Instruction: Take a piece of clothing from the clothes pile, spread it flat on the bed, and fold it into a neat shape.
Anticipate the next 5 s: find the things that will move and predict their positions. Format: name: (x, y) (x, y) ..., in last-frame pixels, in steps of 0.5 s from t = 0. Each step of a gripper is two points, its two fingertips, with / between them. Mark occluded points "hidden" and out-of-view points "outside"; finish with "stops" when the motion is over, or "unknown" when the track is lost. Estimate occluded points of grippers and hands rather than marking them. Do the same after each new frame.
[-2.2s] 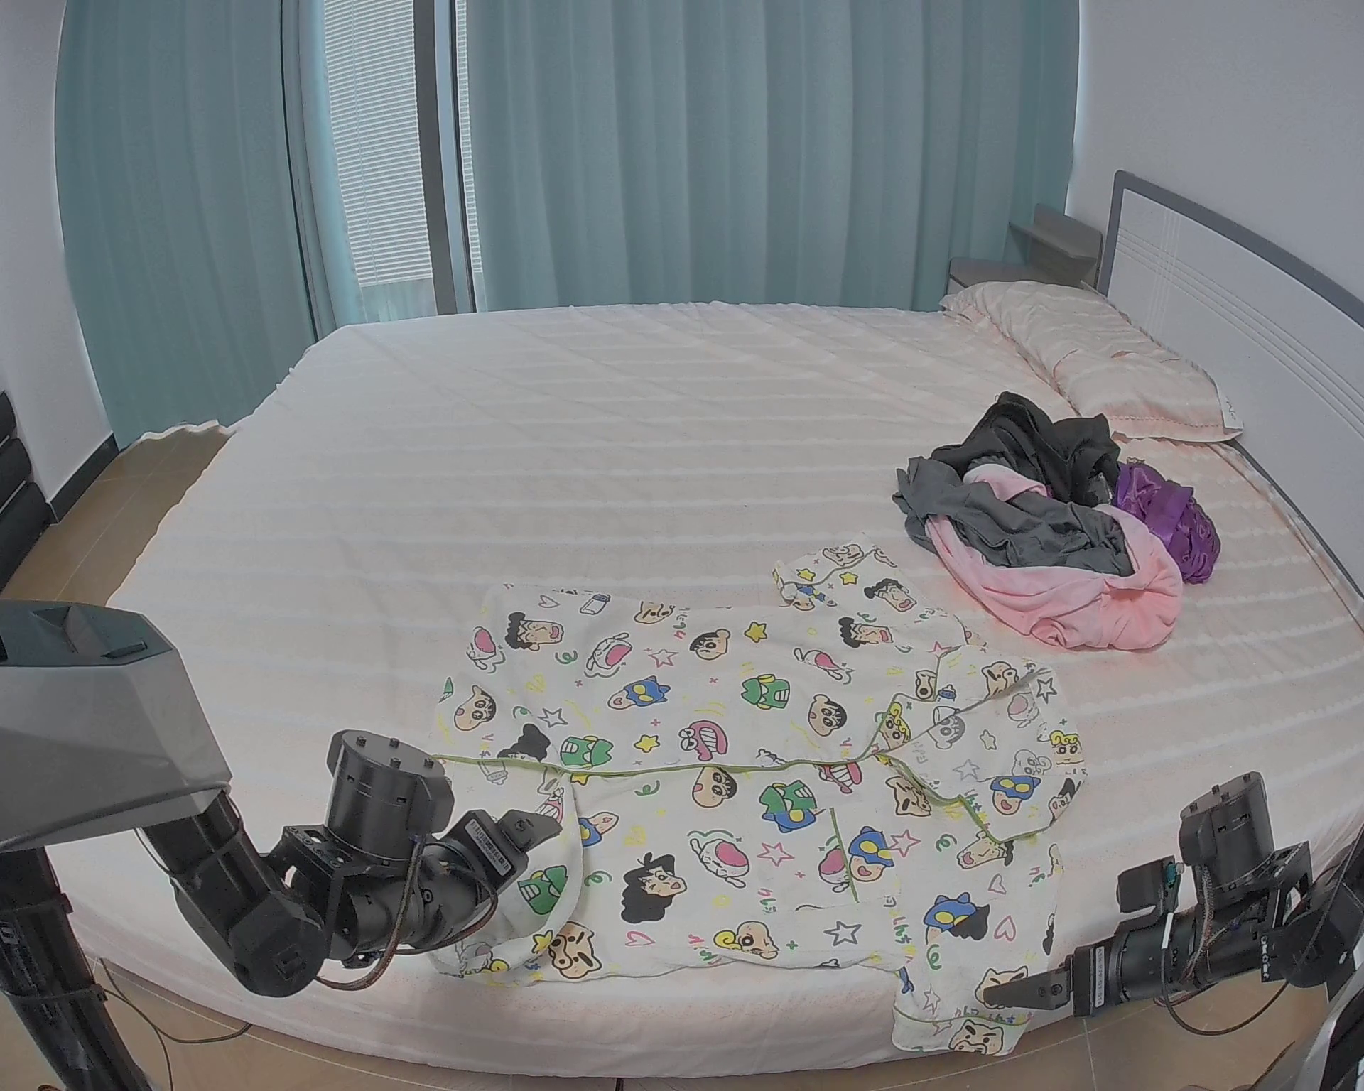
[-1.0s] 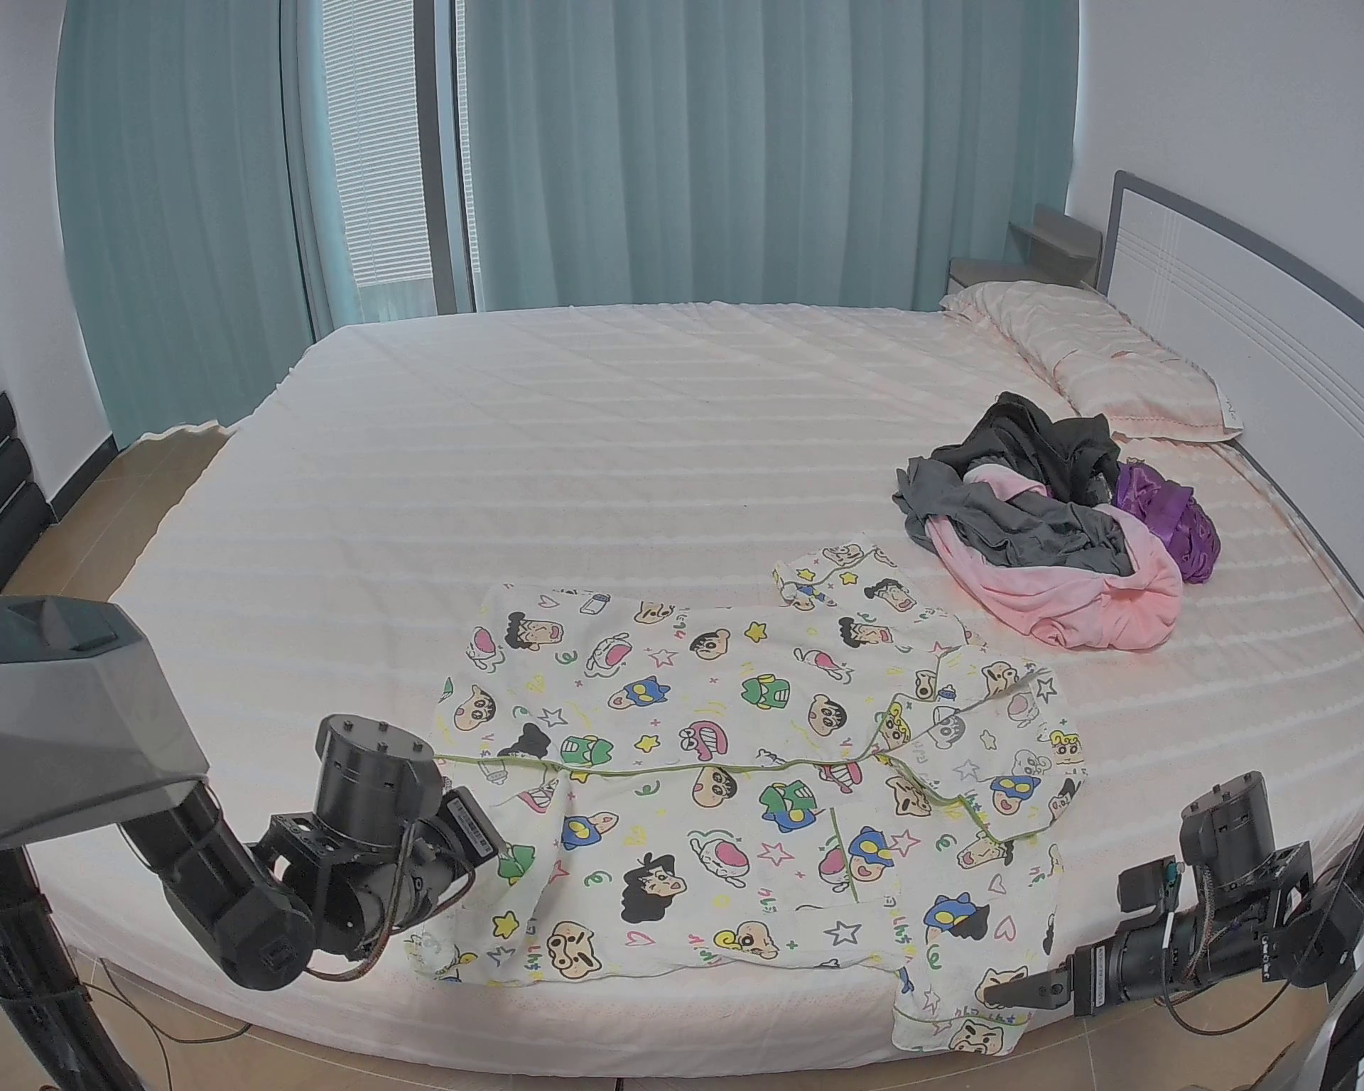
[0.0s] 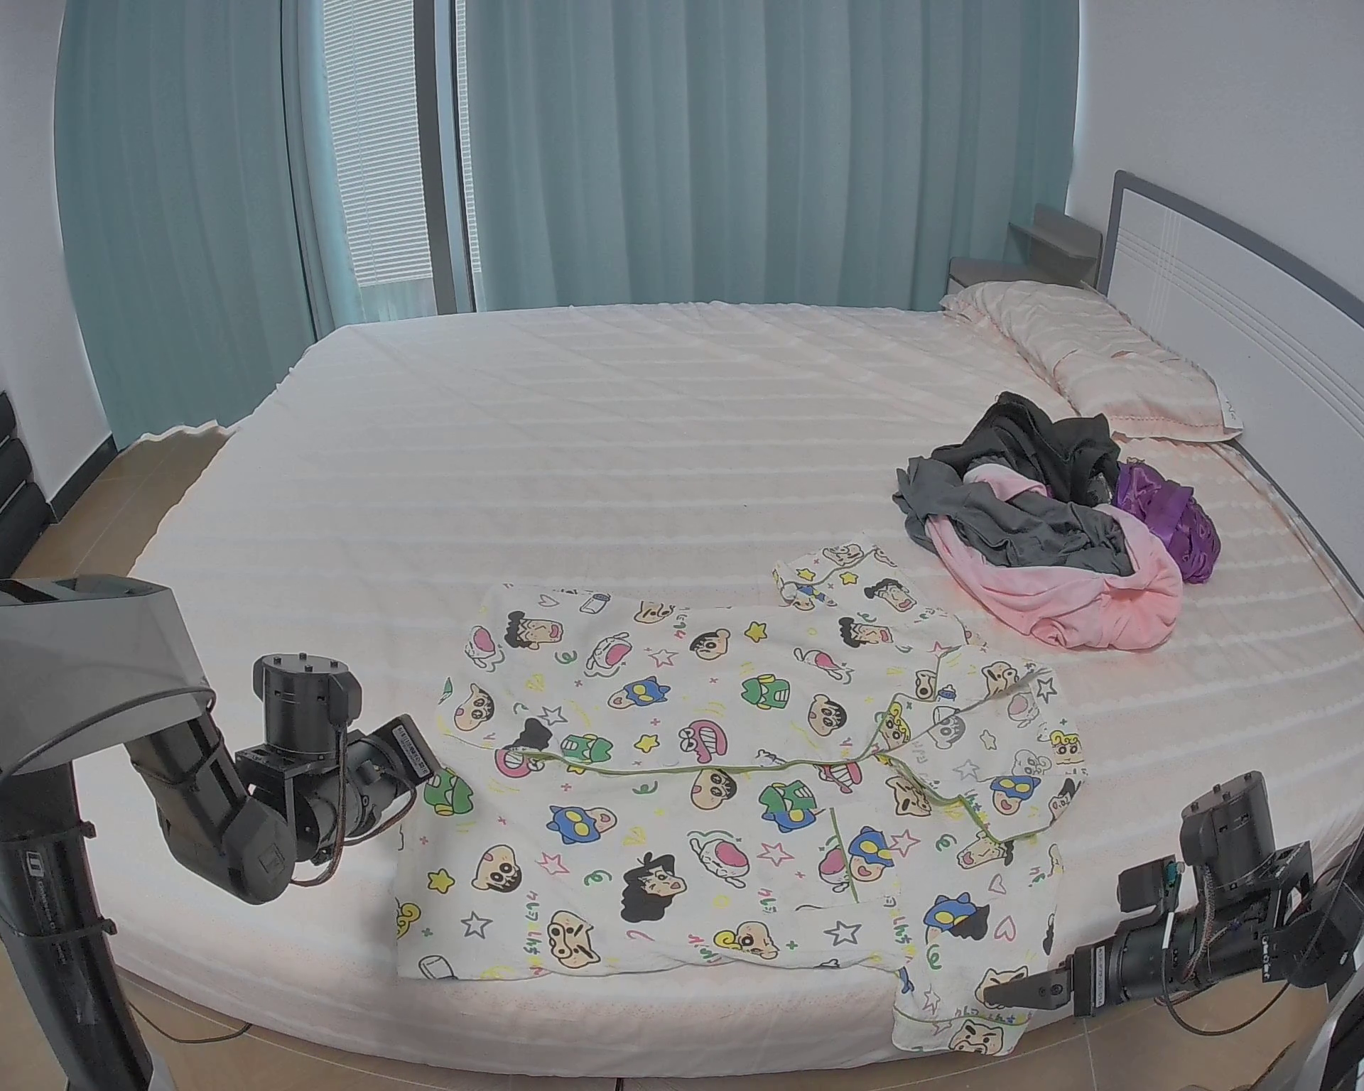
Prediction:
robot's left gripper: (412, 748)/(416, 745) (375, 770)/(434, 732) (380, 732)/(438, 671) (418, 749)/(477, 692) (438, 735)/(442, 731) (416, 738)/(421, 735) (400, 747)/(404, 744) (355, 755)/(421, 702) (365, 874)/(438, 821) (390, 972)/(473, 929) (417, 959)/(444, 946)

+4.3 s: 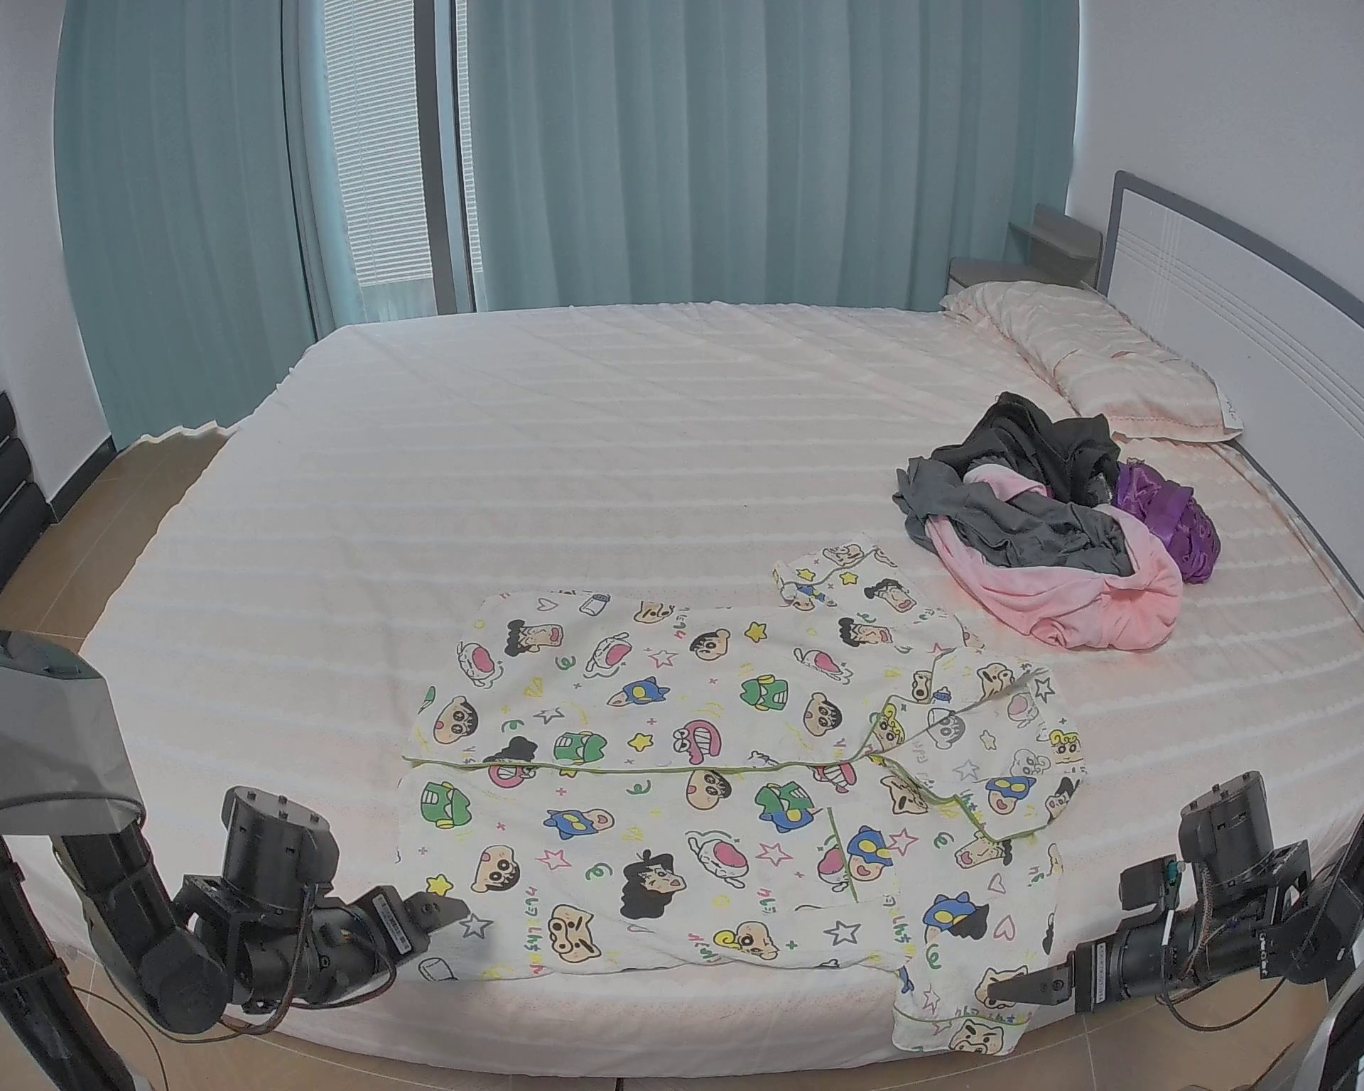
white cartoon-print pajama shirt: (748, 791) (748, 790) (748, 789) (748, 788) (748, 788) (747, 792) (746, 796) (744, 798) (744, 799) (744, 810) (737, 880)
robot's left gripper: (384, 957)/(464, 911) (393, 966)/(473, 927) (423, 957)/(429, 954) (414, 949)/(419, 947) (413, 949)/(418, 947) (412, 953)/(418, 951) (401, 983)/(407, 981) (379, 995)/(420, 986) (329, 957)/(425, 940) (308, 901)/(398, 872) (307, 896)/(396, 866)
robot's right gripper: (992, 988)/(1067, 965) (991, 991)/(1066, 968) (991, 990)/(1066, 969) (988, 1001)/(1063, 977) (981, 983)/(1035, 966) (1016, 997)/(1020, 995) (1035, 997)/(1039, 995) (1036, 997)/(1047, 992) (1007, 982)/(1088, 954) (1012, 931)/(1092, 917) (1004, 854)/(1080, 860)

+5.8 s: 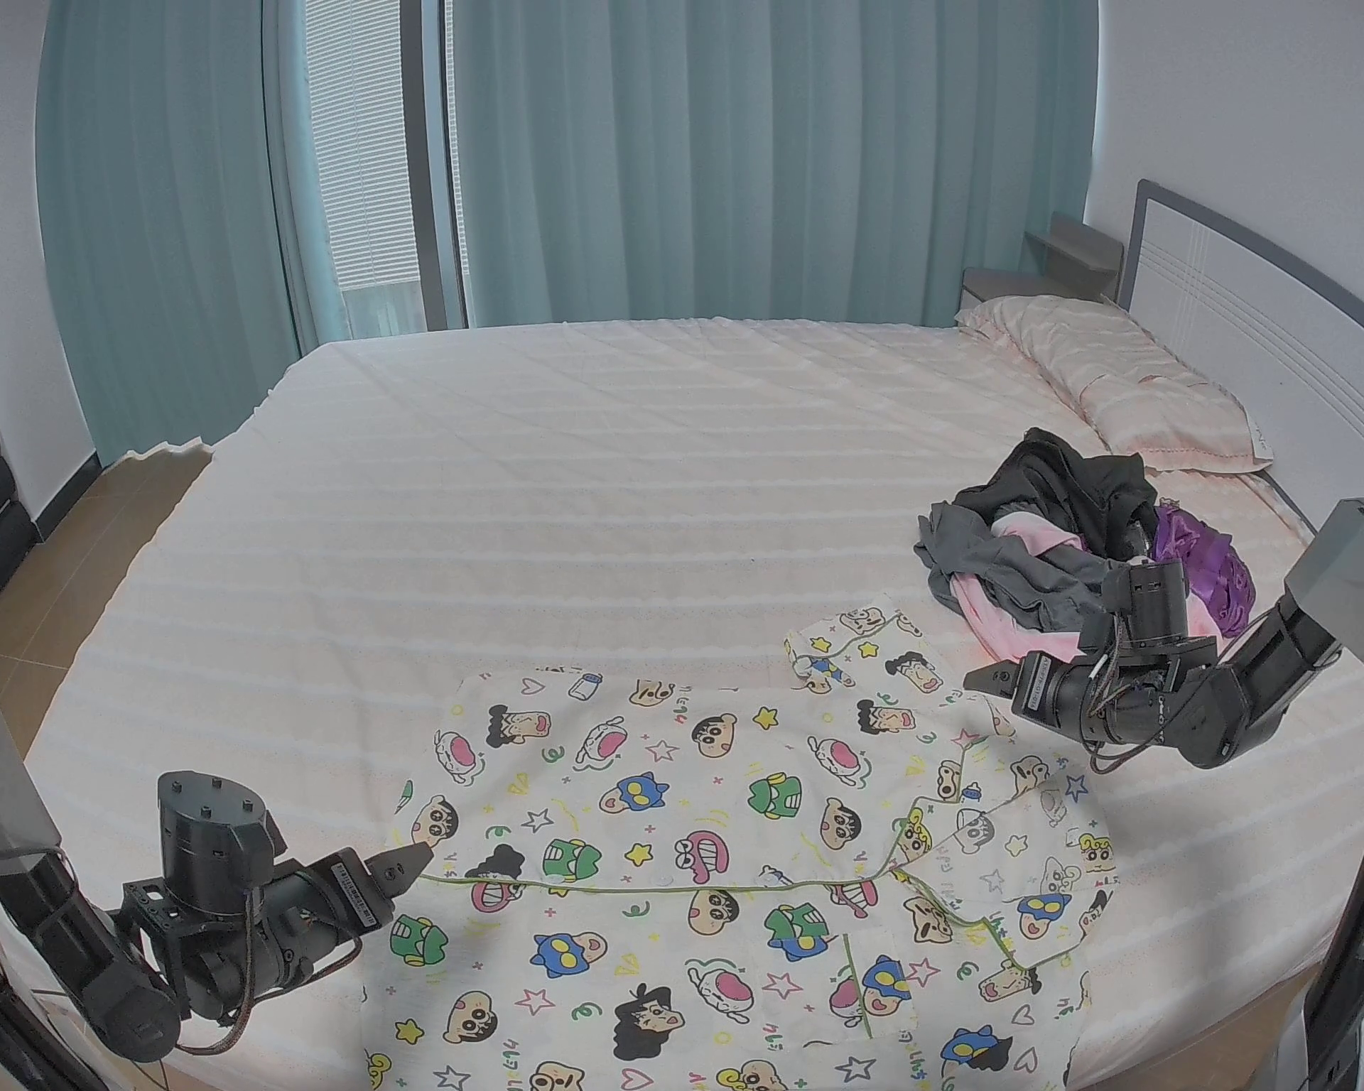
robot's left gripper: (339, 890)/(425, 851) (345, 899)/(432, 864) (348, 901)/(434, 864) (347, 901)/(434, 865) (349, 903)/(435, 866) (348, 901)/(435, 864) (346, 894)/(432, 855) (341, 790)/(416, 733) (401, 680)/(466, 624) (414, 708)/(476, 667) (434, 725)/(493, 702)
robot's right gripper: (969, 681)/(1040, 713) (942, 656)/(1010, 691) (912, 652)/(976, 688) (936, 678)/(940, 680) (948, 646)/(951, 648) (961, 631)/(964, 634) (963, 624)/(984, 642) (960, 611)/(1015, 659) (998, 658)/(1055, 707) (1045, 742)/(1100, 788) (1067, 767)/(1114, 813)

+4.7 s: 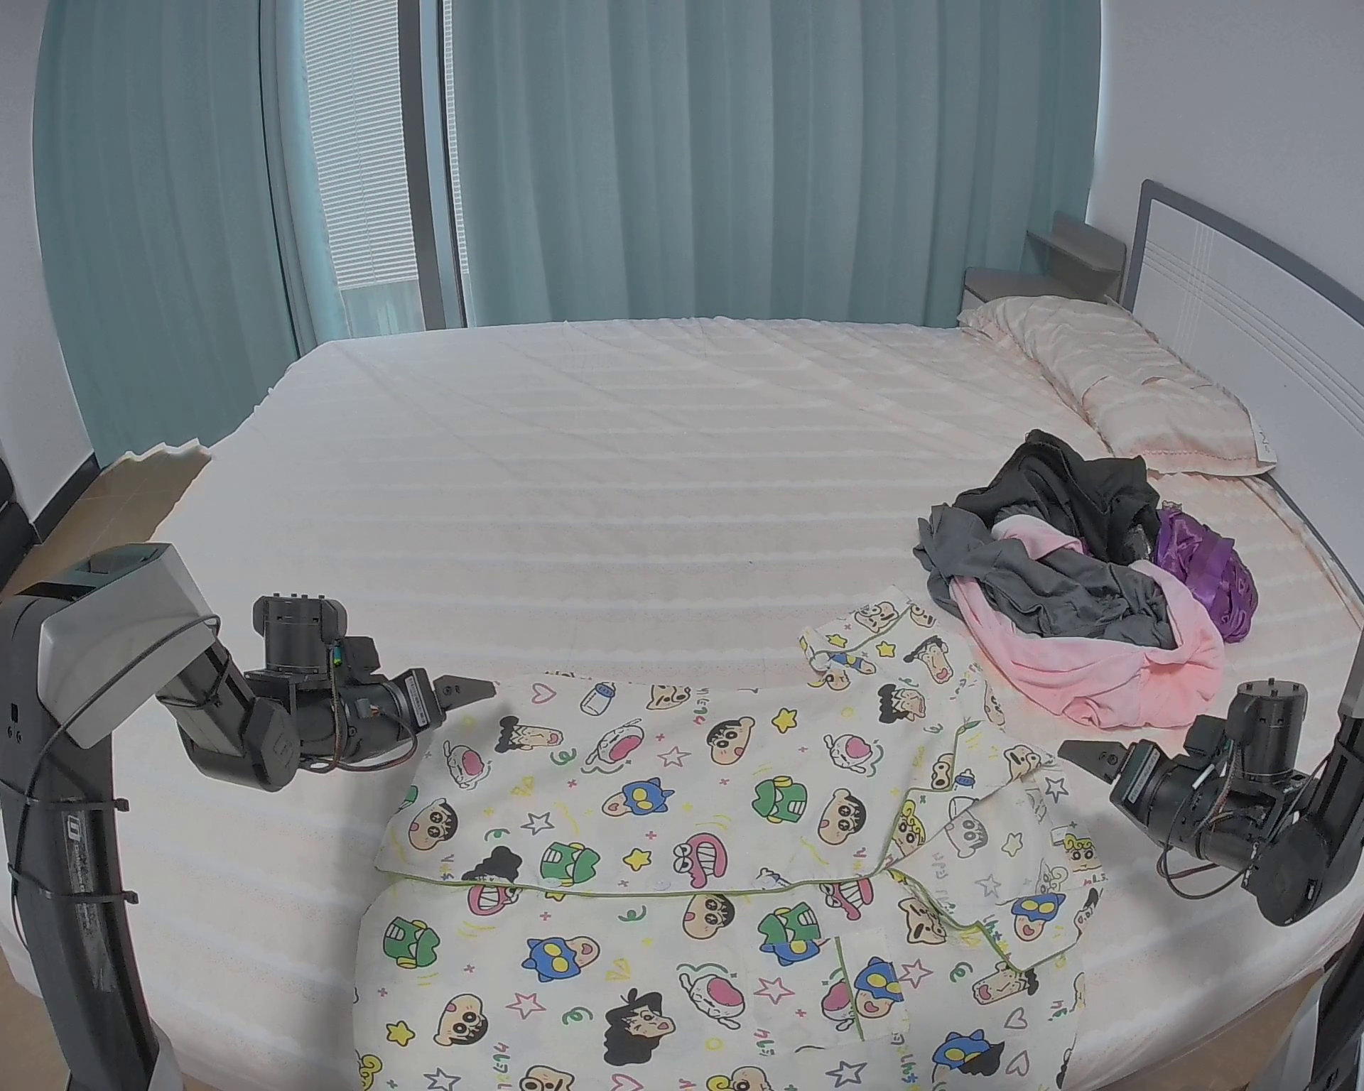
robot's left gripper: (427, 721)/(489, 690) (459, 722)/(477, 715) (507, 721)/(511, 720) (577, 761)/(582, 761) (560, 785)/(653, 789) (586, 779)/(683, 781) (596, 763)/(693, 752) (603, 798)/(703, 795) (619, 796)/(722, 797) (595, 758)/(700, 747) (579, 814)/(688, 824)
robot's right gripper: (1064, 749)/(1113, 795) (1066, 770)/(1113, 817) (1060, 781)/(1108, 826) (1056, 790)/(1103, 835) (1054, 794)/(1102, 839) (1054, 795)/(1102, 840) (1054, 796)/(1102, 841) (1045, 805)/(1094, 848) stops

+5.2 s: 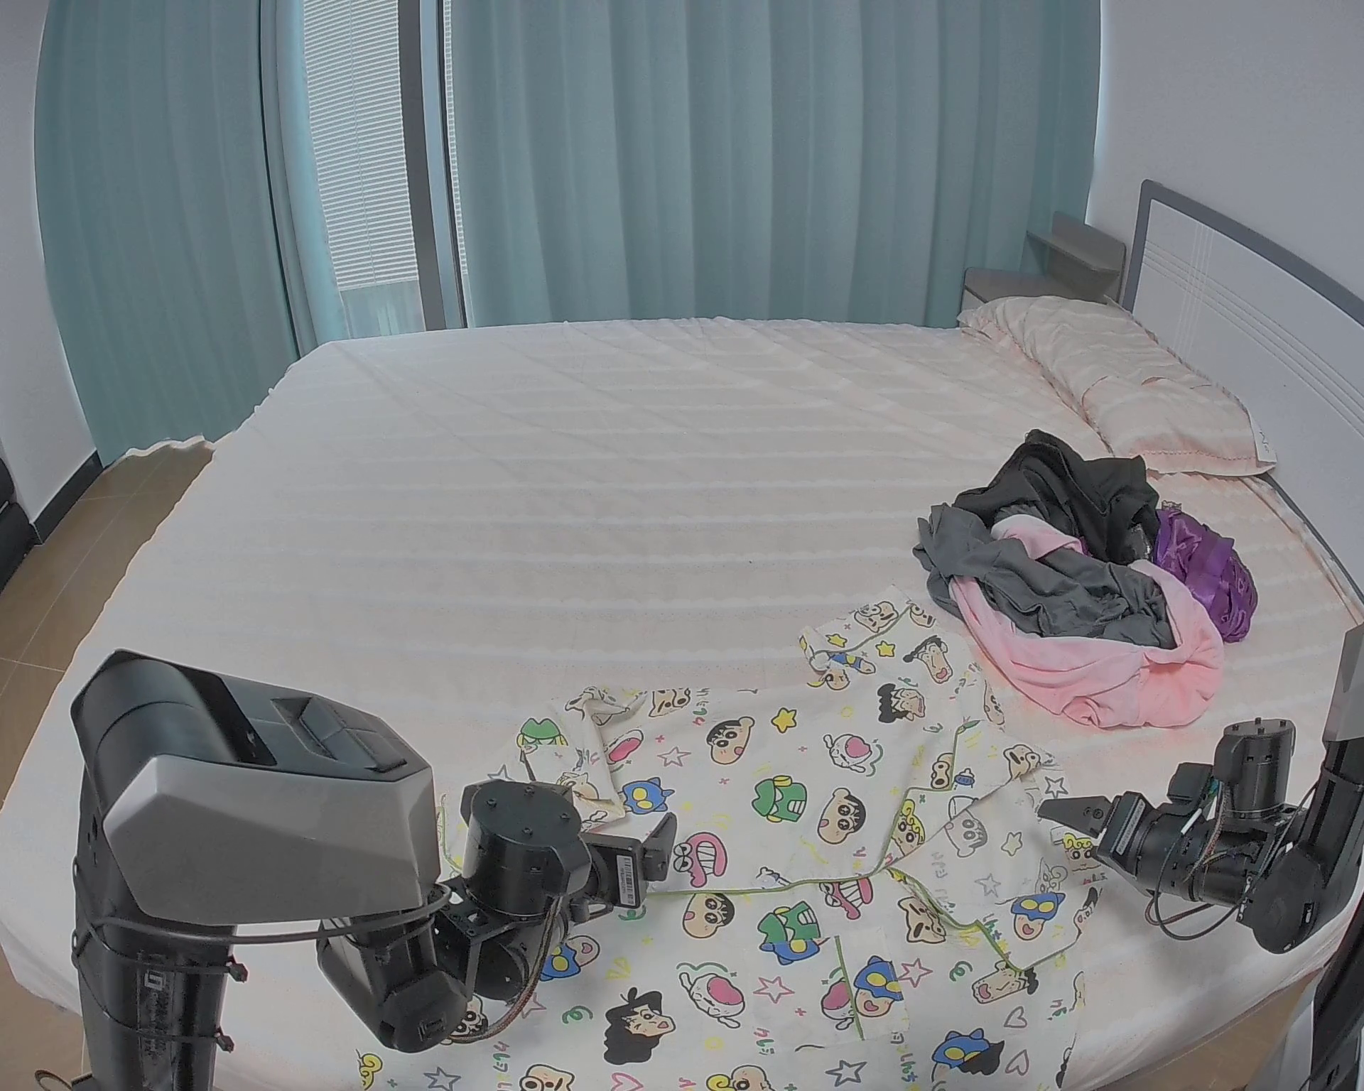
robot's left gripper: (552, 805)/(664, 817) (443, 724)/(550, 722) (476, 738)/(542, 675) (499, 764)/(564, 703) (520, 774)/(586, 715) (547, 756)/(551, 753) (534, 768)/(567, 740) (499, 785)/(565, 719) (484, 756)/(552, 687) (467, 783)/(543, 724) (478, 786)/(565, 742)

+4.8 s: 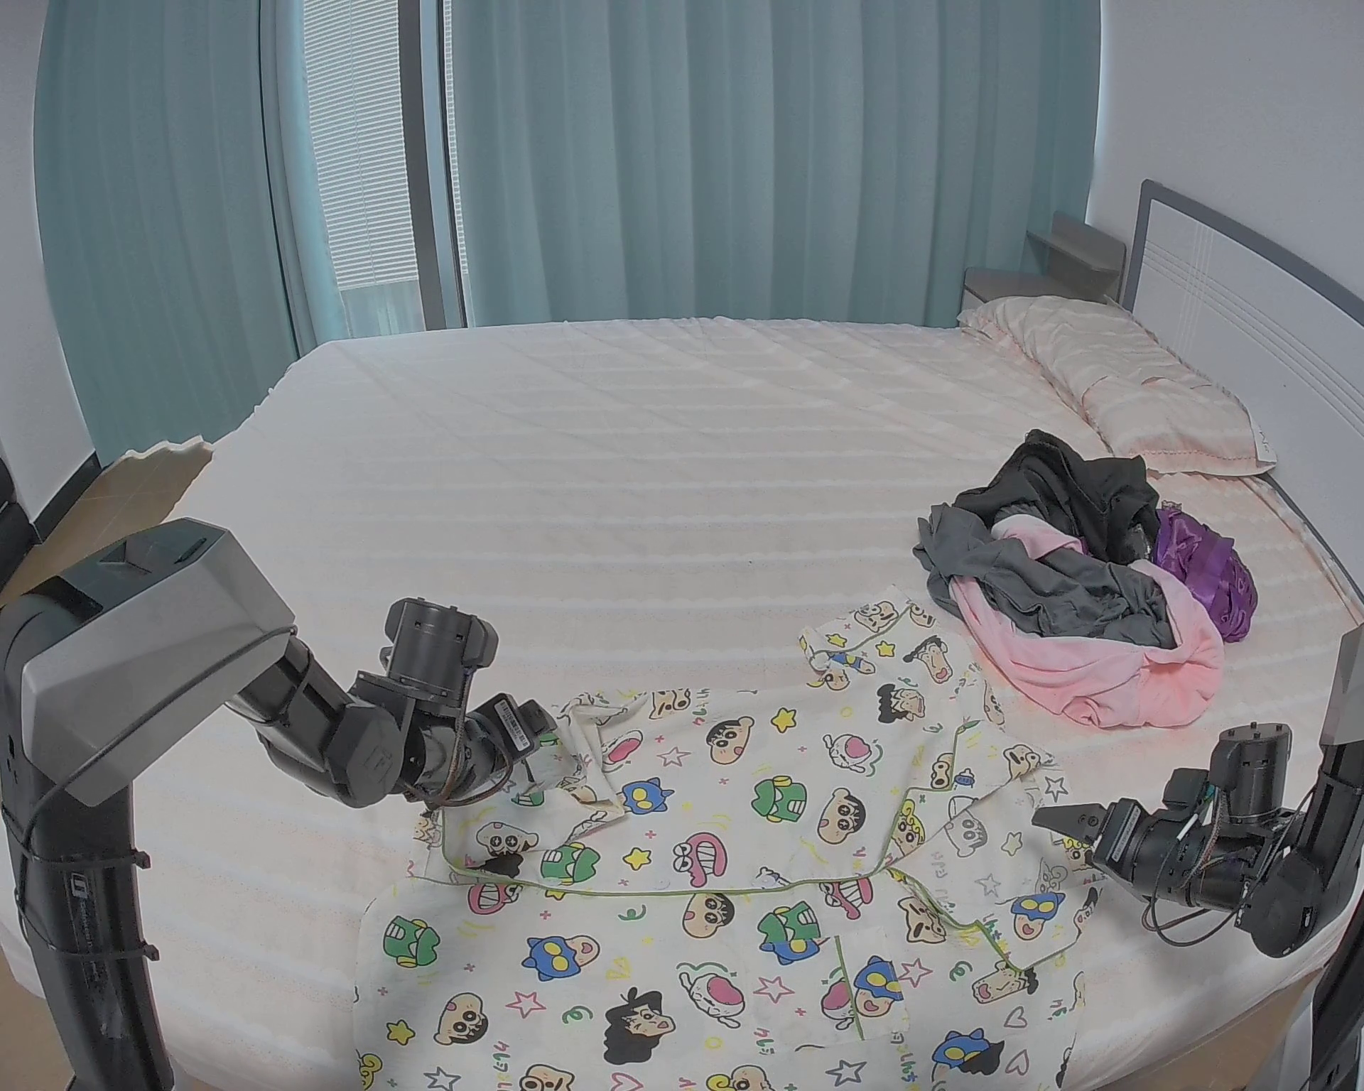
robot's left gripper: (469, 778)/(551, 728) (487, 779)/(575, 735) (542, 760)/(547, 758) (527, 750)/(532, 747) (477, 684)/(481, 682) (451, 638)/(455, 635) (402, 675)/(466, 629) (410, 748)/(470, 693) (426, 799)/(489, 747) (424, 819)/(490, 772) (439, 815)/(455, 805)

